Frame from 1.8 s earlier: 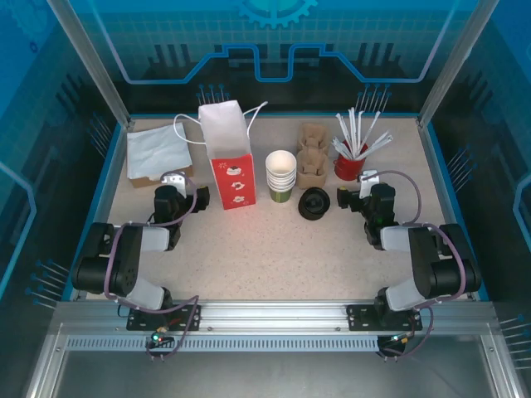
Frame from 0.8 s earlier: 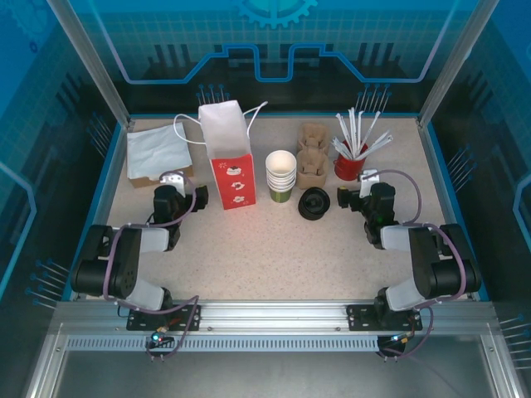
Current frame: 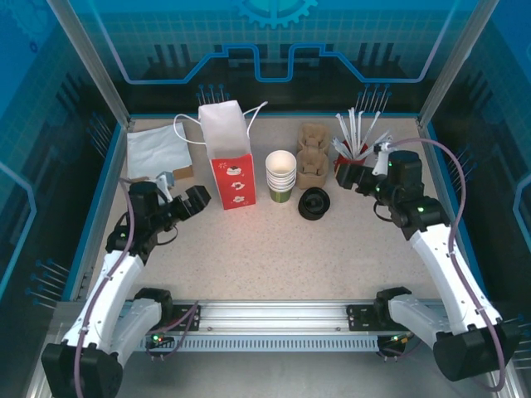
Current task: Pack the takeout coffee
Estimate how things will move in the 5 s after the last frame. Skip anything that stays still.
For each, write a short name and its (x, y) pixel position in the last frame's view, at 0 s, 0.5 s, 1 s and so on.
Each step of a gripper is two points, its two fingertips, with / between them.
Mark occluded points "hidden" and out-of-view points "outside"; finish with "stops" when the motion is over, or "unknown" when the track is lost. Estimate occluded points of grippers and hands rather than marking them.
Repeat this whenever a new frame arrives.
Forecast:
green paper cup: (280, 169) (280, 169) (280, 169) (280, 169) (280, 167) (281, 155) (282, 174) (283, 202) (282, 221) (282, 227) (282, 227)
robot's left gripper: (187, 205)/(207, 193) (219, 214)/(236, 202) (219, 212)/(235, 199) (219, 212)/(235, 199) (218, 212)/(235, 199) (217, 211)/(234, 199) (217, 206)/(233, 195) (222, 208)/(238, 197) (222, 208)/(239, 197) (223, 208)/(240, 197) (226, 210)/(243, 199)
robot's right gripper: (342, 169)/(366, 174) (299, 161)/(319, 163) (287, 160)/(300, 161) (290, 161)/(297, 162) (294, 159)/(295, 159) (295, 149)/(295, 149) (306, 147)/(306, 147) (304, 193)/(304, 193) (295, 212)/(295, 212) (291, 218)/(298, 218) (309, 206)/(322, 205)

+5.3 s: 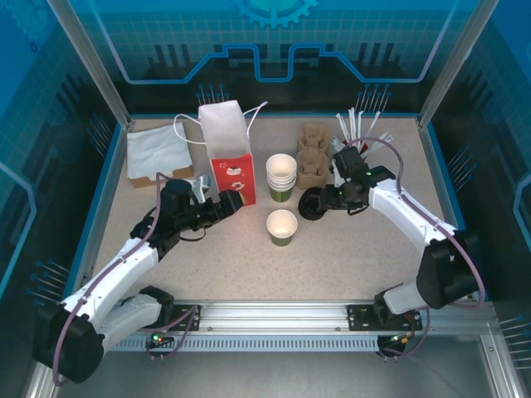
black plastic lid: (314, 201) (314, 201) (314, 201) (315, 200) (318, 194) (322, 183) (312, 188) (307, 191) (303, 192) (297, 192) (290, 192)
robot's left gripper: (226, 211)/(243, 200) (226, 211)/(244, 200) (227, 212)/(244, 201) (227, 208)/(245, 198) (229, 204)/(246, 194) (263, 192)/(279, 187) (291, 193)/(308, 189) (298, 189)/(308, 188) (298, 192)/(303, 192) (286, 194)/(292, 195) (279, 189)/(285, 193)
robot's right gripper: (325, 203)/(337, 203) (321, 202)/(332, 201) (323, 201)/(329, 201) (325, 201)/(328, 201) (331, 196)/(334, 196) (332, 181)/(334, 181) (322, 184)/(324, 183) (315, 186)/(317, 185) (310, 189)/(313, 187) (310, 182)/(325, 180) (307, 170)/(313, 189)

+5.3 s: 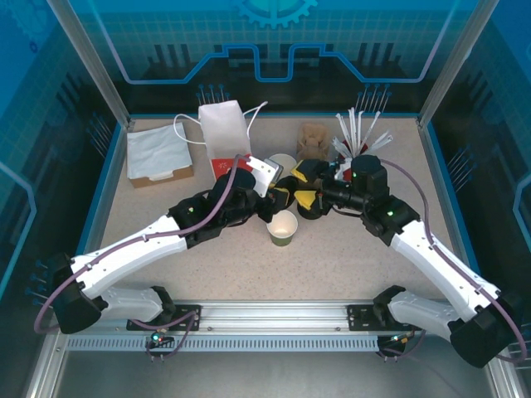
black plastic lid: (286, 192) (286, 192) (291, 190) (303, 177) (308, 167) (306, 163) (303, 164) (302, 166) (302, 166) (301, 165) (294, 170)
robot's left gripper: (280, 189)/(286, 193) (281, 189)/(287, 193) (273, 186)/(293, 200) (253, 172)/(270, 171) (282, 171)/(286, 154) (291, 178)/(294, 152) (294, 179)/(296, 152) (294, 178)/(296, 151) (296, 176)/(298, 154) stops
robot's right gripper: (293, 171)/(296, 192) (289, 174)/(290, 183) (291, 177)/(292, 178) (305, 169)/(305, 170) (306, 164)/(306, 164) (304, 163)/(304, 163) (301, 164)/(301, 164) (301, 168)/(301, 168) stops

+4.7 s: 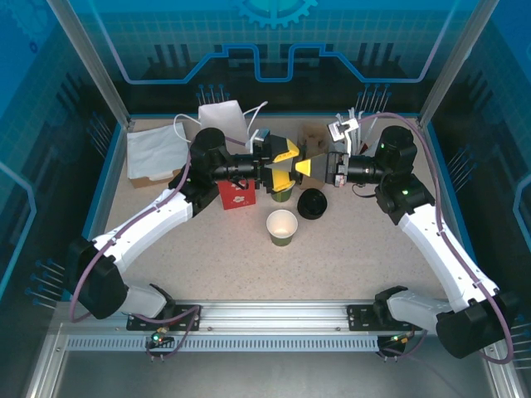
black plastic lid: (300, 164) (289, 174) (282, 190) (278, 210) (279, 220) (281, 223) stops
robot's left gripper: (297, 176)/(299, 154) (290, 179)/(298, 161) (265, 203)/(285, 197) (260, 216)/(284, 218) (266, 217)/(290, 222) (267, 219)/(291, 226) (269, 219)/(294, 226) (270, 218)/(297, 226) (267, 212)/(297, 218) (265, 227)/(293, 227) (269, 229)/(297, 229)
robot's right gripper: (298, 167)/(298, 167) (298, 174)/(299, 174) (314, 184)/(325, 186) (333, 199)/(353, 203) (338, 200)/(359, 205) (338, 200)/(358, 205) (337, 201)/(357, 207) (337, 202)/(357, 207) (335, 202)/(357, 208) stops

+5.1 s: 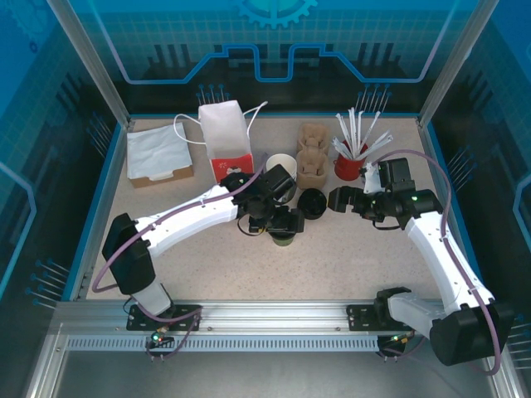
robot's left gripper: (269, 229)/(297, 230) (271, 230)/(299, 231) (272, 231)/(299, 231) (270, 228)/(298, 229) (253, 223)/(274, 218) (257, 233)/(277, 224) (260, 234)/(280, 226) (259, 230)/(280, 224) (257, 228)/(279, 222) stops
robot's right gripper: (330, 202)/(356, 209) (330, 202)/(356, 209) (330, 202)/(356, 209) (330, 203)/(354, 210) (312, 214)/(331, 218) (298, 219)/(317, 222) (294, 219)/(310, 221) (292, 216)/(308, 218) (289, 212)/(304, 215) stops

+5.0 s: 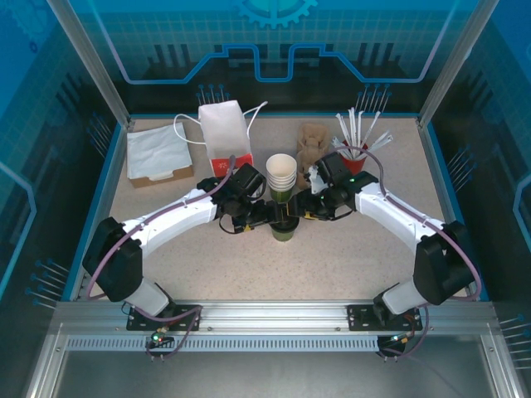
robot's left gripper: (254, 227)/(277, 221) (253, 228)/(277, 221) (254, 229)/(276, 223) (256, 229)/(276, 224) (258, 229)/(277, 224) (253, 229)/(276, 223) (230, 216)/(257, 205) (217, 220)/(243, 209) (216, 221)/(243, 210) (214, 221)/(242, 210) (211, 222)/(238, 210)
robot's right gripper: (290, 213)/(304, 216) (288, 209)/(302, 212) (289, 210)/(301, 212) (288, 211)/(300, 212) (289, 211)/(300, 212) (290, 210)/(306, 211) (287, 217)/(316, 210) (274, 227)/(300, 212) (273, 230)/(299, 214) (274, 231)/(296, 217) (285, 233)/(307, 220)

